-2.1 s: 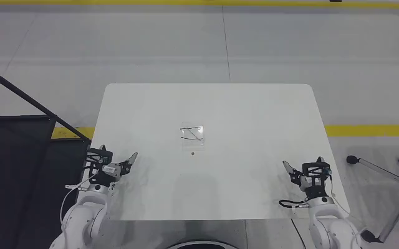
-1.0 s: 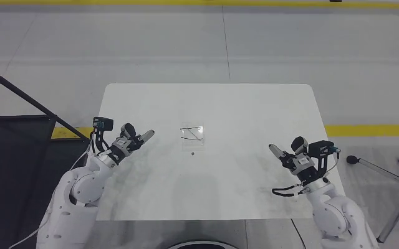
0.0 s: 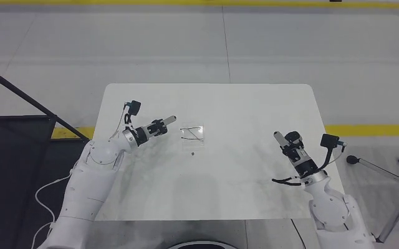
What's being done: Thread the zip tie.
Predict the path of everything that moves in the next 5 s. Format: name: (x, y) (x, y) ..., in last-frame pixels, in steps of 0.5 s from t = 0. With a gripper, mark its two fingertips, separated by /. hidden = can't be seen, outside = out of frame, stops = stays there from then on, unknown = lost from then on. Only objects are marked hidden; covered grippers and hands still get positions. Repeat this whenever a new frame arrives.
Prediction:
black zip tie: (190, 128) (190, 128) (190, 128) (190, 128) (190, 128) (190, 129) (191, 129) (190, 129) (191, 126) (200, 124) (209, 128)
robot's left gripper: (162, 124)/(174, 117) (167, 128)/(180, 119) (172, 127)/(184, 118) (177, 126)/(185, 121) (179, 126)/(184, 122) (181, 125)/(182, 125) (179, 127)/(183, 125) (180, 128)/(183, 126) (182, 125)/(182, 125) (187, 121)/(187, 121) (191, 121)/(191, 121)
robot's right gripper: (274, 134)/(288, 135) (274, 134)/(288, 135) (274, 134)/(288, 135) (274, 134)/(288, 135) (274, 134)/(288, 135) (274, 134)/(288, 135) (274, 134)/(288, 135) (274, 134)/(288, 135) (273, 134)/(288, 135) (263, 131)/(261, 138) (258, 130)/(249, 139)

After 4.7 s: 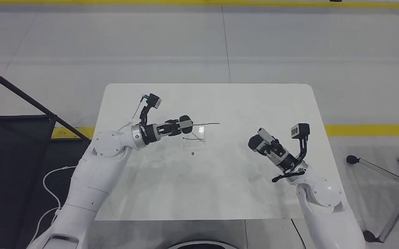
black zip tie: (205, 124) (211, 131) (215, 137) (218, 142) (218, 142) (229, 130) (236, 121) (235, 119) (229, 117) (225, 117) (224, 118)
robot's left gripper: (192, 122)/(192, 122) (196, 124)/(196, 124) (203, 135)/(203, 135) (206, 137)/(206, 137) (207, 138)/(207, 138) (197, 119)/(193, 117) (201, 118)/(198, 116) (200, 118)/(199, 116) (205, 114)/(197, 114) (218, 116)/(217, 114) (223, 116)/(222, 115)
robot's right gripper: (260, 130)/(250, 139) (254, 132)/(245, 141) (234, 139)/(227, 146) (226, 141)/(223, 144) (225, 142)/(224, 143) (236, 132)/(236, 132) (243, 123)/(242, 123) (243, 123)/(242, 123) (236, 122)/(235, 122) (232, 122)/(232, 122) (231, 122)/(231, 122)

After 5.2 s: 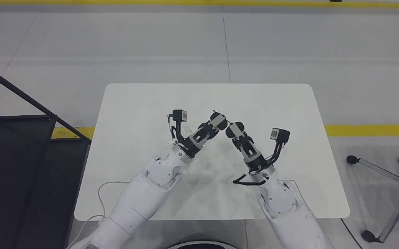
black zip tie: (223, 118) (223, 119) (213, 115) (156, 123) (152, 127) (145, 125) (135, 123) (126, 121) (128, 121) stops
robot's left gripper: (223, 115)/(222, 114) (222, 116)/(222, 116) (211, 110)/(211, 110) (153, 120)/(153, 120) (148, 123)/(148, 123) (144, 123)/(144, 123) (137, 120)/(137, 120) (121, 118)/(121, 118) (126, 116)/(126, 116) stops
robot's right gripper: (230, 123)/(230, 123) (229, 124)/(229, 124) (230, 125)/(228, 124) (202, 135)/(214, 131) (197, 138)/(210, 131) (185, 140)/(203, 128) (178, 145)/(199, 128) (167, 143)/(192, 125) (163, 145)/(191, 125) (171, 140)/(191, 128) (175, 141)/(188, 133)

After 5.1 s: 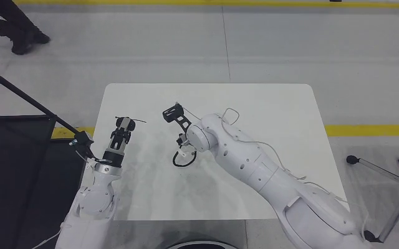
black zip tie: (131, 120) (131, 120) (131, 120) (134, 120) (150, 120) (170, 119) (181, 127) (191, 138) (192, 141) stops
robot's left gripper: (126, 116)/(126, 116) (126, 116)/(126, 116) (126, 116)/(126, 116) (126, 116)/(126, 116) (144, 114)/(144, 113) (168, 112)/(168, 112) (173, 115)/(173, 115) (192, 137)/(192, 137) stops
robot's right gripper: (175, 141)/(187, 134) (177, 139)/(185, 135) (180, 135)/(180, 134) (180, 130)/(181, 130) (181, 112)/(182, 112) (191, 118)/(191, 118) (192, 116)/(192, 116) (195, 123)/(195, 122) (193, 123)/(194, 123) (193, 121)/(193, 121) (195, 120)/(195, 119)

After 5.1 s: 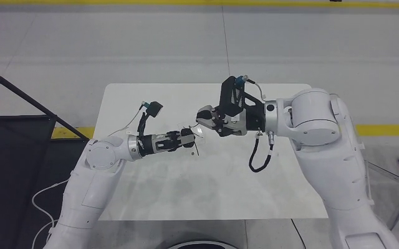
black zip tie: (201, 121) (201, 121) (200, 122) (199, 121) (199, 118) (196, 113) (193, 115) (193, 120) (193, 127) (192, 133) (194, 132)
robot's right gripper: (195, 120)/(195, 120) (194, 119)/(194, 119) (194, 119)/(194, 118) (193, 120)/(193, 120) (194, 116)/(194, 116) (195, 106)/(195, 105) (192, 112)/(192, 112) (192, 120)/(192, 120) (191, 132)/(191, 132) (188, 144)/(188, 144) (189, 137)/(189, 137)

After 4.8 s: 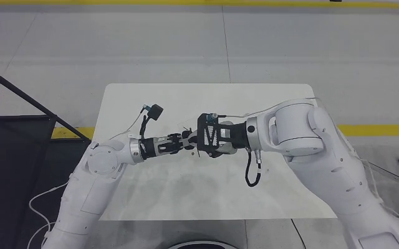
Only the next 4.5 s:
black zip tie: (191, 133) (199, 131) (202, 115) (201, 128) (199, 127) (198, 124) (196, 120) (195, 116) (193, 116) (190, 126)
robot's right gripper: (188, 144)/(188, 143) (192, 132)/(192, 132) (196, 114)/(196, 114) (192, 133)/(192, 133) (191, 128)/(191, 128) (191, 127)/(191, 126) (192, 121)/(192, 121) (192, 110)/(192, 110) (192, 109)/(192, 108) (188, 129)/(188, 128)

